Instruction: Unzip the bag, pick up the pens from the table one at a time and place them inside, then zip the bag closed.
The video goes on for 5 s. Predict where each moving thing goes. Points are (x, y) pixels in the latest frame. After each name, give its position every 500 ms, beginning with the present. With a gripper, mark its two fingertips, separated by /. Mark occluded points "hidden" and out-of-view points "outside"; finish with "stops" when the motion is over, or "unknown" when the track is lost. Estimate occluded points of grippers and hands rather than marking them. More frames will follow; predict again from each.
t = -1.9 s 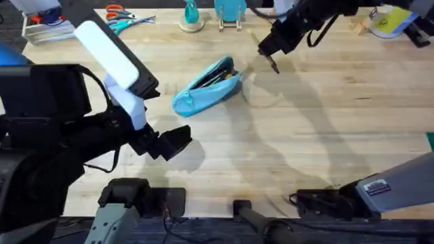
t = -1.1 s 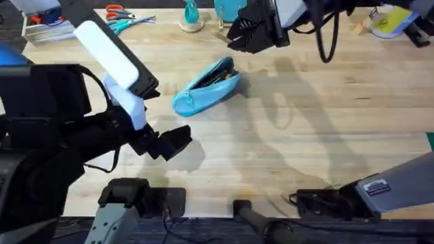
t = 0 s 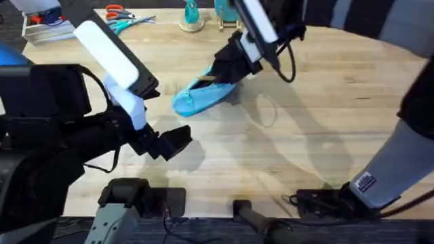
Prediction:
tan pen with dark tip: (221, 79) (216, 86) (218, 91) (214, 89) (215, 86) stops
robot's left gripper: (160, 95)/(187, 124) (160, 95)/(187, 124) (160, 95)/(187, 124) (160, 95)/(187, 124) (160, 95)/(187, 124) (160, 95)/(187, 124) (159, 87)/(187, 116) (156, 97)/(183, 125) (146, 93)/(175, 120) (119, 71)/(156, 97) (117, 76)/(150, 98)
robot's right gripper: (214, 79)/(214, 79) (211, 88)/(211, 88) (219, 99)/(201, 73) (219, 98)/(201, 72) (209, 59)/(205, 26) (214, 44)/(220, 9) (234, 28)/outside (254, 56)/(274, 20) (251, 50)/(277, 17) stops

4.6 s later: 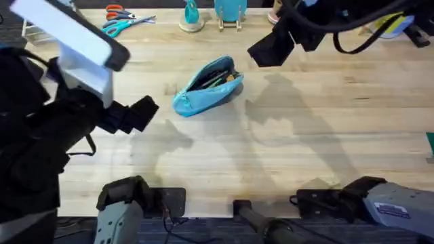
robot's left gripper: (109, 70)/(148, 94) (124, 77)/(154, 100) (153, 91)/(174, 118) (153, 100)/(173, 127) (148, 108)/(168, 133) stops
robot's right gripper: (250, 46)/(276, 14) (250, 46)/(276, 14) (250, 46)/(276, 14) (250, 46)/(276, 14) (250, 52)/(276, 22) (223, 60)/(253, 45) (209, 94)/(240, 85) (205, 111)/(232, 104) (195, 113)/(221, 104) (185, 114)/(215, 102) (181, 111)/(211, 102)

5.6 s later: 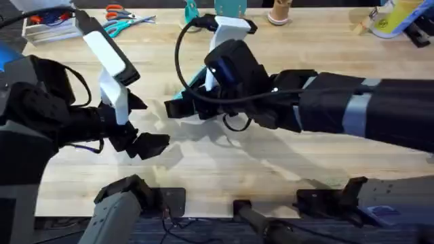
robot's left gripper: (148, 108)/(168, 133) (148, 108)/(168, 133) (148, 108)/(168, 133) (148, 108)/(168, 133) (148, 108)/(168, 133) (148, 108)/(168, 133) (148, 108)/(168, 133) (147, 106)/(167, 131) (148, 102)/(168, 128) (150, 101)/(171, 127) (157, 94)/(175, 119)
robot's right gripper: (174, 107)/(202, 100) (172, 102)/(201, 99) (177, 98)/(195, 98) (184, 100)/(191, 100) (189, 102)/(189, 102) (186, 94)/(186, 94) (184, 87)/(184, 87) stops

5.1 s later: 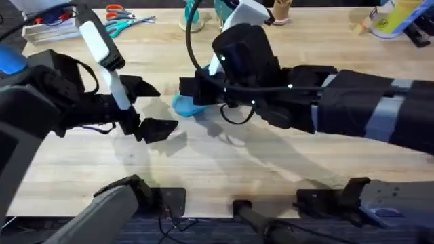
robot's left gripper: (160, 95)/(177, 119) (167, 86)/(180, 111) (179, 82)/(190, 109) (183, 86)/(191, 108) (185, 97)/(185, 98) stops
robot's right gripper: (185, 86)/(185, 86) (185, 86)/(185, 86) (185, 86)/(185, 86) (185, 86)/(185, 86) (185, 86)/(185, 86) (185, 86)/(185, 86) (201, 77)/(201, 77) (217, 69)/(217, 69) (237, 56)/(237, 56) (234, 48)/(244, 49) (223, 47)/(251, 51)

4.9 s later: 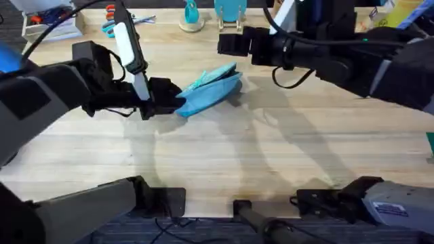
robot's left gripper: (185, 98)/(185, 98) (181, 85)/(190, 112) (176, 84)/(186, 110) (162, 68)/(175, 96) stops
robot's right gripper: (222, 46)/(250, 50) (225, 53)/(253, 57) (225, 57)/(253, 60) (222, 61)/(252, 60) (223, 49)/(258, 44) (198, 72)/(227, 61) (186, 75)/(212, 58) (186, 83)/(210, 67) (182, 90)/(205, 73) (186, 94)/(205, 80) (187, 92)/(200, 82)

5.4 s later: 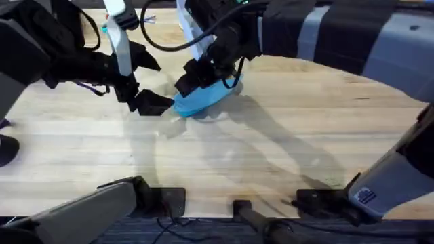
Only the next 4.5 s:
blue zippered pencil pouch: (207, 90) (207, 90) (207, 89) (208, 88) (209, 87) (212, 83) (217, 77) stops
robot's left gripper: (161, 70)/(174, 98) (161, 70)/(174, 98) (161, 70)/(174, 98) (161, 70)/(174, 98) (161, 70)/(174, 98) (161, 70)/(174, 98) (161, 70)/(174, 98) (161, 70)/(174, 98) (163, 68)/(176, 96) (172, 61)/(182, 93)
robot's right gripper: (186, 90)/(199, 82) (183, 89)/(196, 83) (184, 87)/(192, 85) (188, 86)/(188, 86) (193, 74)/(193, 74) (203, 57)/(203, 57) stops

